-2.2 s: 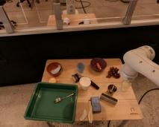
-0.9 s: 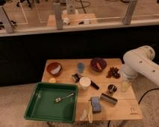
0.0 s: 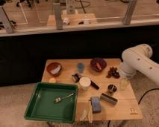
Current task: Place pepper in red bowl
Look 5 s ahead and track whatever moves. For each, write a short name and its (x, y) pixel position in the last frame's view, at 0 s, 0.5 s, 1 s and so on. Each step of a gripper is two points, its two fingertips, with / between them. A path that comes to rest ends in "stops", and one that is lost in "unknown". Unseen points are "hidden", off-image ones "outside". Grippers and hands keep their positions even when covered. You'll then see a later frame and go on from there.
robot's right gripper: (120, 89)/(116, 72) (112, 77)/(108, 62) (107, 70)/(107, 57) (106, 70)/(107, 57) (103, 71)/(105, 58) (103, 76)/(104, 63) (101, 76)/(101, 63) (99, 75)/(99, 64) (100, 73)/(100, 66) (100, 73)/(100, 65) (99, 73)/(99, 65)

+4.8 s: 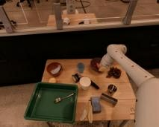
red chili pepper: (99, 66) (99, 66) (98, 66) (97, 65) (92, 60) (89, 60) (86, 59) (76, 59) (64, 58) (59, 59) (59, 59)
robot's right gripper: (99, 73)/(99, 65) (99, 72)/(99, 66) (99, 70)/(99, 67) (97, 65)/(97, 64) (96, 60)/(95, 59) (95, 59)/(94, 59) (92, 59)/(91, 58) (84, 58)/(84, 57) (70, 58)/(70, 57) (63, 58)/(63, 57) (63, 58)/(63, 57)

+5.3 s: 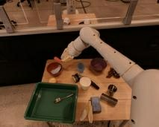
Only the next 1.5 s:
red chili pepper: (58, 60) (57, 62) (56, 64) (55, 66)
robot's right gripper: (62, 60)/(62, 59) (59, 64)/(58, 63) (58, 70)/(56, 62) (59, 71)/(57, 58)

